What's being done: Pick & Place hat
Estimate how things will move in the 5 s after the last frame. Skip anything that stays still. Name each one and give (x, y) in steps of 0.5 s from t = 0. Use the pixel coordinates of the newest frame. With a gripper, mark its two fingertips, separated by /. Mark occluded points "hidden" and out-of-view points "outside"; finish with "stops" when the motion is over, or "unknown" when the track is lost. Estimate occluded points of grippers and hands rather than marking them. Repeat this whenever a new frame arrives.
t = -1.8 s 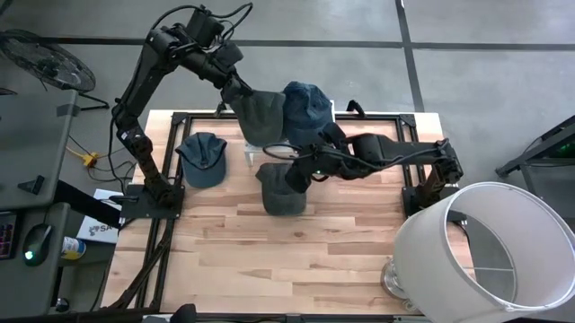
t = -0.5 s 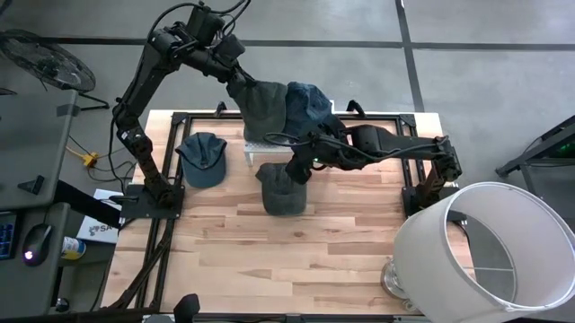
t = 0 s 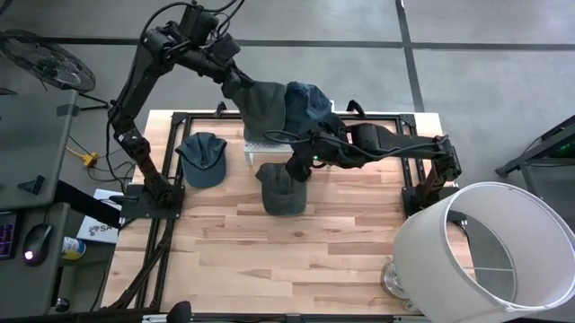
robot's left gripper: (252, 83)/(253, 85) (249, 82)/(250, 84) (254, 85)/(255, 87) (247, 85)/(248, 87) (252, 87)/(253, 89) (260, 89)/(261, 91) (267, 85)/(268, 87) (269, 88)/(270, 90) (273, 90)/(275, 95) (277, 89)/(279, 94) (278, 86)/(280, 91)
robot's right gripper: (294, 148)/(304, 136) (294, 148)/(304, 136) (294, 147)/(304, 136) (294, 146)/(304, 134) (294, 146)/(304, 134) (295, 142)/(306, 131) (297, 134)/(308, 124) (298, 130)/(309, 120) (297, 134)/(308, 123) stops

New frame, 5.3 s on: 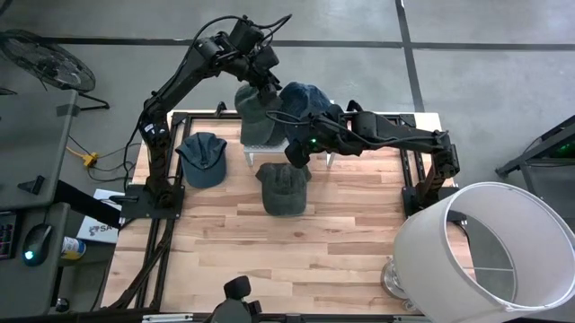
robot's left gripper: (279, 84)/(281, 89) (286, 72)/(288, 78) (251, 66)/(254, 72) (243, 82)/(245, 86) (232, 81)/(234, 82) (236, 94)/(238, 95) (237, 90)/(239, 92) (241, 91)/(241, 95) (241, 94)/(242, 96) (245, 97)/(245, 97) (253, 92)/(253, 92)

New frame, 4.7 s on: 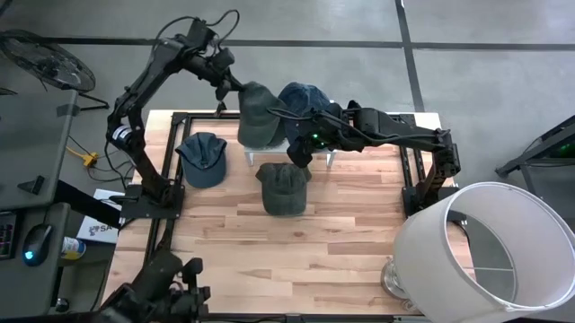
robot's left gripper: (245, 90)/(245, 90) (257, 94)/(257, 94) (257, 91)/(257, 91) (257, 85)/(257, 85) (257, 86)/(257, 86) (256, 86)/(256, 86) (256, 86)/(256, 86) (256, 85)/(256, 85) (256, 86)/(256, 86) (255, 77)/(257, 82) (245, 67)/(249, 75)
robot's right gripper: (296, 138)/(306, 128) (277, 125)/(285, 112) (274, 114)/(282, 103) (269, 119)/(276, 108) (263, 120)/(263, 120) (259, 135)/(259, 135) (255, 126)/(255, 126) (261, 111)/(261, 110) (269, 116)/(269, 116) (271, 126)/(271, 126) (271, 118)/(271, 118)

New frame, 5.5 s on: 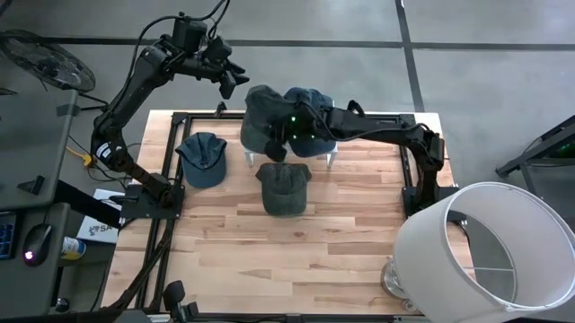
dark green baseball cap: (284, 188) (284, 188) (284, 188) (284, 188) (284, 188) (283, 186) (279, 189) (267, 209) (263, 195) (263, 175) (264, 145)
robot's left gripper: (245, 72)/(249, 79) (244, 74)/(248, 81) (245, 74)/(248, 81) (244, 76)/(248, 83) (244, 76)/(248, 83) (244, 76)/(248, 83) (244, 76)/(248, 83) (246, 78)/(250, 84) (242, 81)/(245, 83) (233, 86)/(235, 87) (233, 99)/(235, 99)
robot's right gripper: (263, 132)/(265, 129) (271, 183)/(272, 168) (287, 221)/(286, 207) (294, 224)/(293, 211) (295, 220)/(295, 207) (295, 213)/(296, 201) (295, 208)/(295, 205) (295, 216)/(296, 216) (300, 202)/(300, 202) (299, 191)/(299, 190) (297, 164)/(298, 164)

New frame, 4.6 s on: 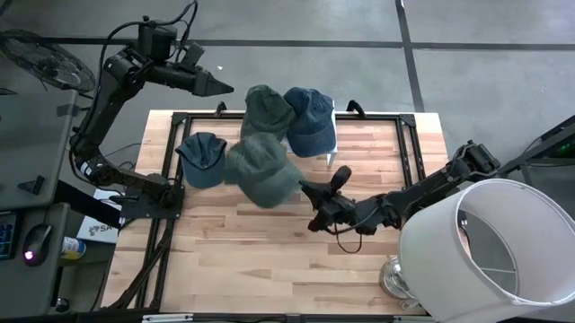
dark green baseball cap: (263, 170) (264, 145) (261, 144) (261, 145) (262, 145) (262, 145) (261, 144) (261, 144) (261, 144) (263, 142) (266, 137)
robot's left gripper: (231, 89)/(234, 90) (234, 102)/(236, 102) (237, 106)/(240, 107) (235, 111)/(238, 112) (243, 120)/(246, 122) (245, 120)/(245, 120) (245, 116)/(246, 117) (244, 109)/(250, 114) (247, 115)/(251, 117) (249, 116)/(249, 117) (252, 112)/(252, 112)
robot's right gripper: (299, 184)/(299, 184) (297, 163)/(297, 163) (296, 163)/(296, 163) (296, 164)/(296, 163) (296, 163)/(296, 162) (297, 162)/(297, 162) (297, 162)/(297, 162) (297, 161)/(297, 161) (297, 161)/(297, 161) (297, 161)/(297, 161) (301, 155)/(304, 151)

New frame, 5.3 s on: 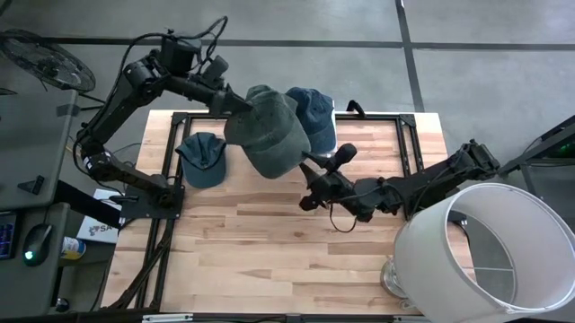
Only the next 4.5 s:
dark green baseball cap: (268, 134) (238, 104) (248, 112) (255, 126) (251, 141) (250, 159) (254, 178) (260, 180) (264, 175) (274, 173)
robot's left gripper: (252, 107)/(252, 107) (236, 94)/(236, 95) (247, 99)/(246, 99) (253, 102)/(253, 102) (249, 121)/(249, 122) (250, 153)/(249, 154) (255, 171)/(254, 171) (261, 171)/(260, 172) (264, 166)/(263, 168) (265, 134)/(265, 138)
robot's right gripper: (298, 159)/(303, 152) (292, 165)/(299, 153) (294, 155)/(302, 144) (288, 147)/(296, 136) (278, 125)/(284, 112) (282, 146)/(282, 132) (276, 168)/(275, 154) (278, 180)/(277, 168) (278, 169)/(278, 168) (275, 163)/(275, 163)

